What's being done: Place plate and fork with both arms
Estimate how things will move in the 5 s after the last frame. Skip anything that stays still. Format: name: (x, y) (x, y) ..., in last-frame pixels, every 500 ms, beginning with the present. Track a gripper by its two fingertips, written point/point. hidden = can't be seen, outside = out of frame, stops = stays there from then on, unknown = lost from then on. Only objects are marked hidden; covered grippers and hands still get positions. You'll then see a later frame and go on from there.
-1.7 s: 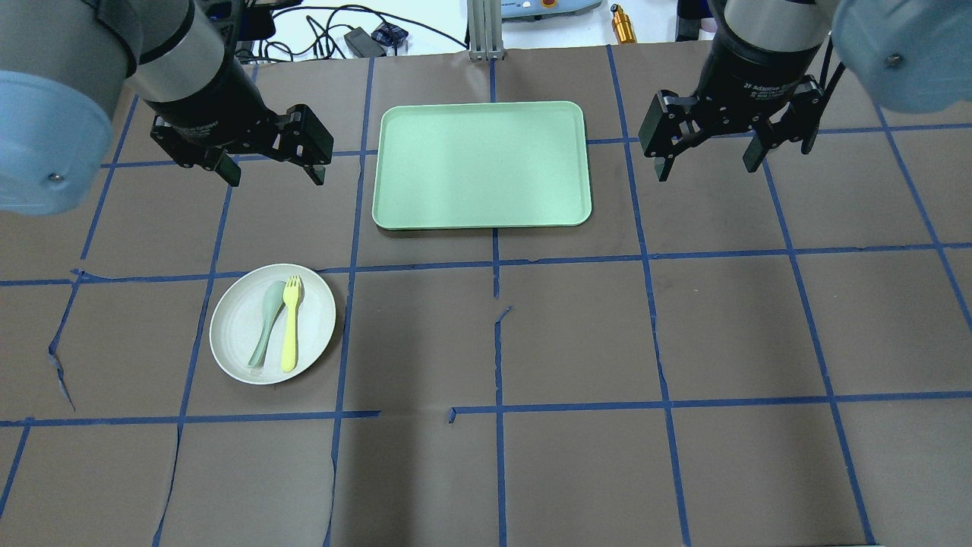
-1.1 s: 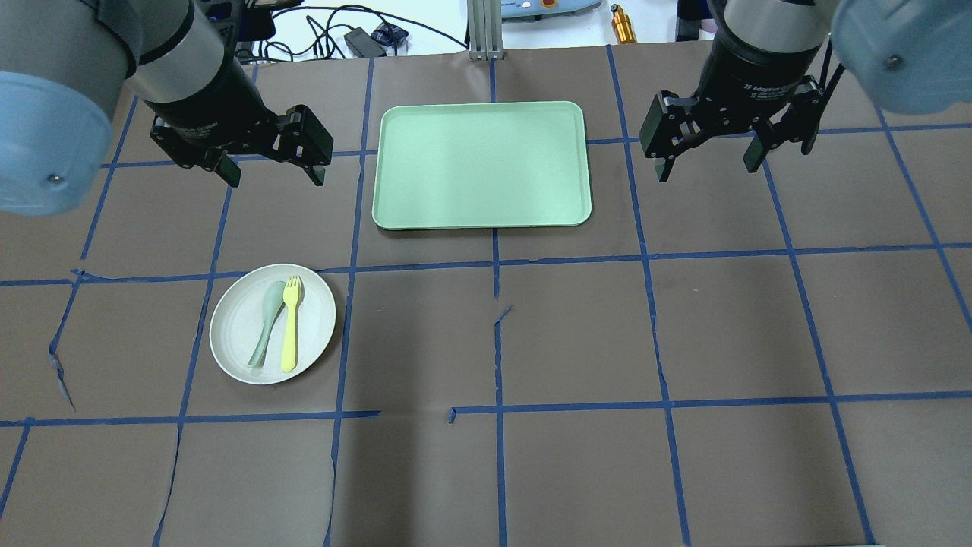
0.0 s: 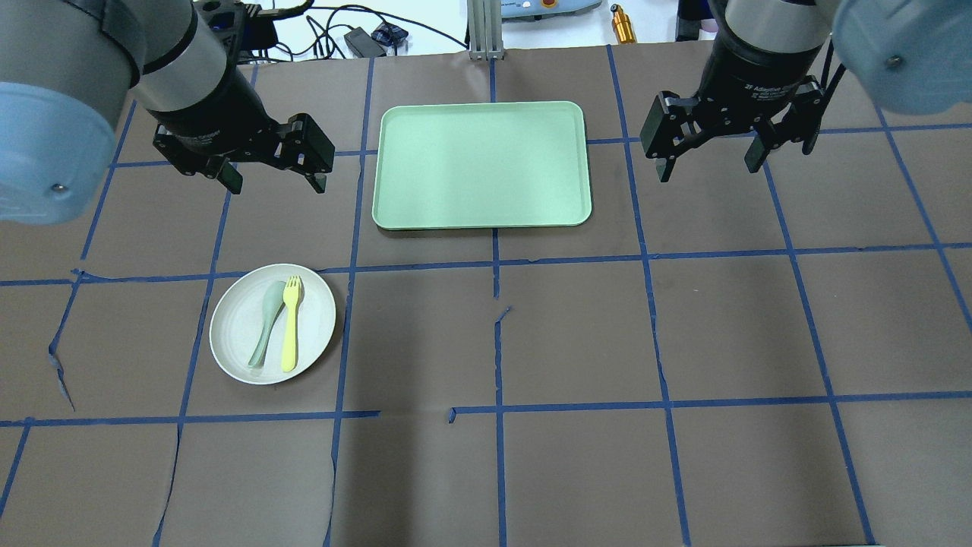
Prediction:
white round plate: (273, 324) (273, 324) (273, 324) (273, 324) (273, 324) (273, 323) (273, 320) (273, 317) (288, 276) (343, 208) (431, 155)
yellow plastic fork: (290, 324) (290, 324) (290, 324) (290, 324) (290, 324) (290, 323) (289, 320) (289, 317) (305, 277) (359, 212) (441, 160)
pale green spoon: (267, 322) (267, 322) (267, 322) (267, 322) (267, 322) (267, 321) (267, 319) (266, 317) (280, 278) (334, 214) (419, 163)
robot's left gripper: (243, 187)/(319, 185) (242, 187)/(319, 184) (242, 187)/(319, 185) (239, 195)/(315, 193) (191, 238)/(255, 235) (182, 302)/(233, 299) (197, 328)/(232, 326) (215, 324)/(220, 323) (230, 278)/(233, 277) (284, 212)/(285, 211) (378, 153)/(380, 152)

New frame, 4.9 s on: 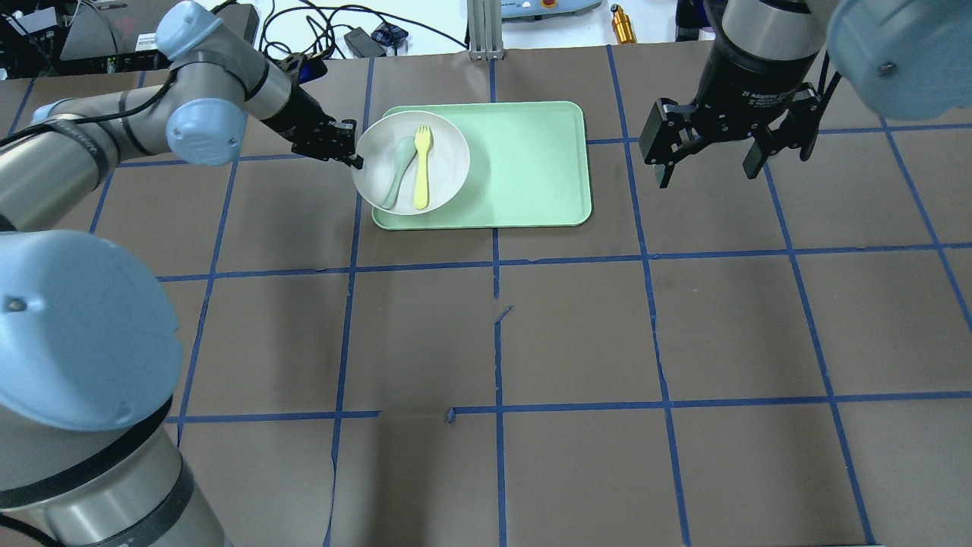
white round plate: (412, 163) (462, 149) (472, 150) stops
yellow plastic fork: (422, 167) (471, 154) (481, 156) stops
pale green spoon: (399, 170) (450, 156) (462, 158) stops
robot's left gripper: (355, 164)/(357, 164) (414, 148)/(416, 148) (409, 146)/(425, 143) (331, 125)/(382, 122) (275, 134)/(343, 127) (260, 169)/(333, 161) (259, 174)/(332, 165) (261, 175)/(334, 167) stops
robot's right gripper: (665, 180)/(745, 172) (665, 180)/(745, 172) (664, 180)/(745, 172) (664, 180)/(744, 172) (663, 180)/(744, 172) (652, 162)/(730, 154) (537, 130)/(601, 124) (472, 129)/(522, 130) (470, 145)/(512, 148) (473, 160)/(509, 162) (473, 169)/(506, 170)

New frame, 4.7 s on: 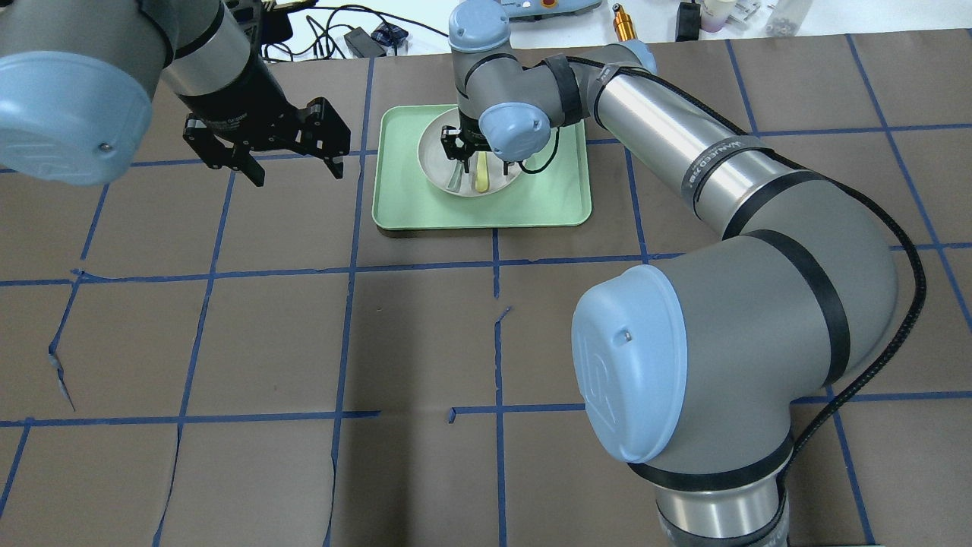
yellow plastic fork: (481, 156) (482, 156) (484, 156) (486, 148) (488, 140) (512, 152) (537, 164) stops
robot's right gripper: (473, 166)/(508, 168) (476, 171)/(503, 173) (483, 173)/(495, 174) (484, 167)/(492, 167) (489, 157)/(497, 157) (537, 164)/(545, 163) (549, 174)/(558, 173) (542, 171)/(579, 169) (583, 150)/(640, 145) (632, 151)/(706, 146) (644, 158)/(724, 153)

